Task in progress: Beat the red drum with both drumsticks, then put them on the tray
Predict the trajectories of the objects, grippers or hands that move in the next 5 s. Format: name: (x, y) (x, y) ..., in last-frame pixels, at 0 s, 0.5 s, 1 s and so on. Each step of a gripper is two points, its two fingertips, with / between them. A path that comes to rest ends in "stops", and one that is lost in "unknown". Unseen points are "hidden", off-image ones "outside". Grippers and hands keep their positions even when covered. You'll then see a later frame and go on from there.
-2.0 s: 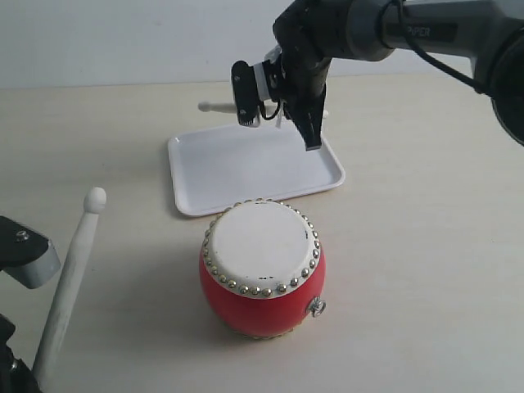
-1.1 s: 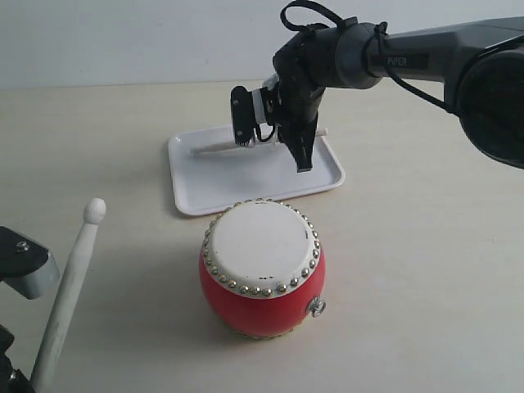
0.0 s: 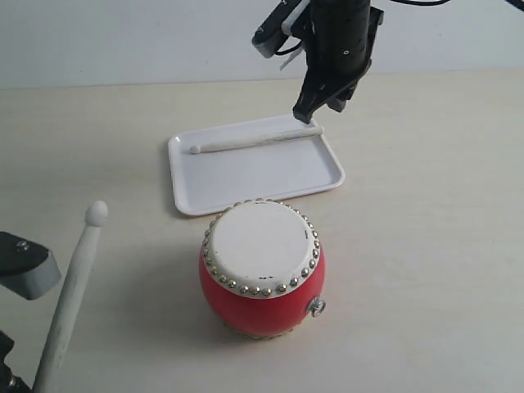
white wooden drumstick: (65, 313) (67, 271) (65, 267) (77, 255) (112, 239) (133, 221) (141, 203) (144, 192) (145, 191) stops
robot's left gripper: outside outside outside (97, 391)/outside (161, 353)/(175, 355) (192, 312)/(205, 316) (202, 288)/(215, 291) (207, 281)/(220, 283) (208, 278)/(221, 280) (209, 276)/(222, 278) (210, 274)/(223, 276)
robot's right gripper: (336, 109)/(345, 98) (331, 87)/(342, 77) (346, 18)/(360, 6) (334, 197)/(346, 187) (184, 147)/(212, 137) (151, 117)/(193, 113) (140, 113)/(194, 110) (140, 114)/(193, 109) (126, 108)/(182, 112) (144, 165)/(193, 161) (124, 125)/(165, 136)

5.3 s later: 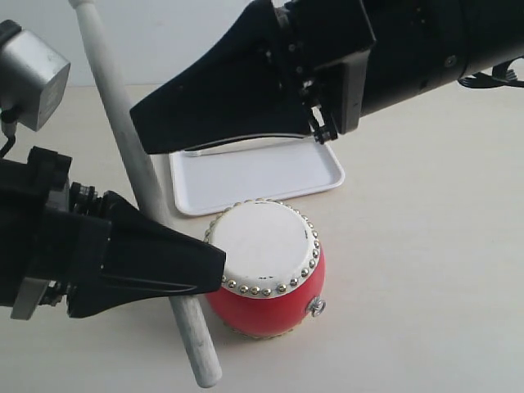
white wooden drumstick: (147, 187) (148, 186) (148, 186) (148, 186) (148, 186) (148, 187) (147, 187) (145, 173) (168, 140) (236, 119) (263, 119)
robot's left gripper: (211, 272)/(224, 273) (211, 271)/(224, 273) (211, 270)/(224, 272) (211, 270)/(224, 272) (212, 270)/(225, 272) (213, 269)/(226, 271) (213, 269)/(226, 271) (196, 264)/(251, 266) (155, 248)/(207, 257) (117, 275)/(174, 292) (28, 304)/(102, 304)
robot's right gripper: (132, 134)/(172, 139) (117, 132)/(158, 143) (82, 165)/(132, 166) (72, 146)/(123, 154) (76, 144)/(119, 152) (96, 147)/(111, 149) (96, 147)/(111, 149) (94, 146)/(110, 148) (121, 95)/(137, 99) (208, 69)/(221, 73) (236, 86)/(249, 89)

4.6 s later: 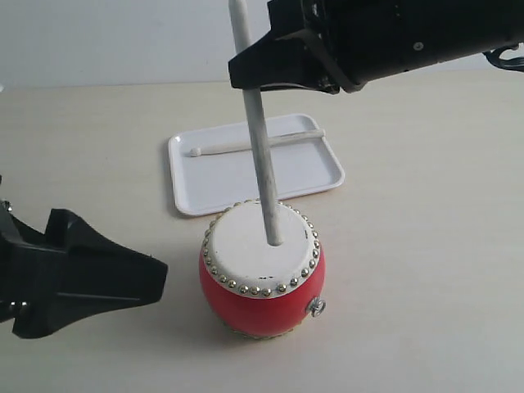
white wooden drumstick: (255, 117) (264, 120) (270, 129) (305, 124) (299, 102) (310, 97) (288, 93) (274, 109) (271, 133) (257, 145) (256, 148)
robot's left gripper: (104, 274)/(164, 286) outside/(79, 327) outside/(49, 381) outside/(65, 378) outside/(69, 375) outside/(77, 380) (17, 344)/(92, 363) (20, 352)/(97, 369) (32, 340)/(107, 355) (65, 288)/(136, 299) (86, 278)/(156, 282)
robot's right gripper: (227, 78)/(239, 81) (237, 86)/(249, 89) (242, 103)/(254, 104) (278, 110)/(289, 107) (275, 95)/(284, 90) (293, 102)/(296, 93) (270, 97)/(271, 86) (269, 119)/(269, 109) (261, 142)/(260, 133) (243, 155)/(242, 145) (243, 155)/(243, 145)

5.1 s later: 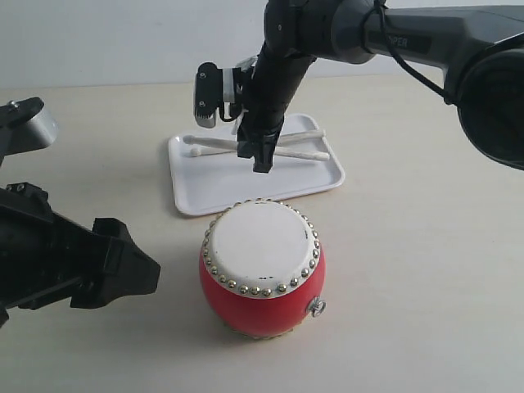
white wooden drumstick: (256, 148) (265, 155) (269, 159) (269, 166) stops
robot's left gripper: (86, 278)/(156, 281) (86, 278)/(156, 282) (85, 282)/(155, 287) (85, 282)/(154, 288) (103, 248)/(168, 261) (123, 198)/(184, 214) (170, 193)/(179, 196) (201, 151)/(201, 151) (201, 151)/(201, 151) (201, 151)/(201, 151) (169, 135)/(169, 136)
robot's right gripper: (245, 157)/(245, 147) (254, 164)/(254, 154) (258, 168)/(258, 155) (253, 152)/(257, 130) (280, 136)/(287, 129) (320, 132)/(320, 132) (346, 165)/(346, 165) (377, 149)/(378, 149) (392, 147)/(392, 147) stops

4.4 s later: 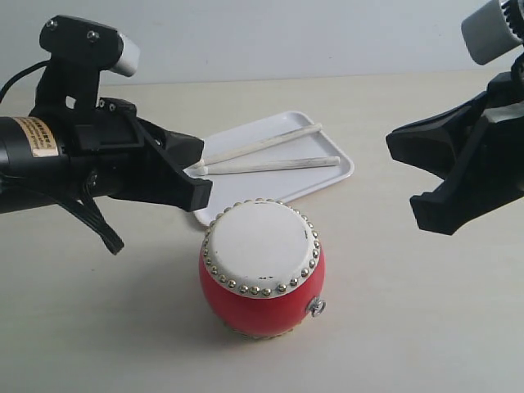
robot's left gripper: (201, 151)/(201, 151) (186, 143)/(186, 143) (80, 116)/(80, 116) outside outside outside outside outside outside stops
robot's right gripper: (392, 147)/(392, 147) (392, 147)/(392, 147) (392, 147)/(392, 147) (392, 147)/(392, 147) (392, 147)/(392, 147) (392, 147)/(392, 147) (392, 147)/(392, 147) (392, 147)/(392, 147) (392, 147)/(392, 147) (392, 147)/(392, 147) (409, 136)/(410, 136)

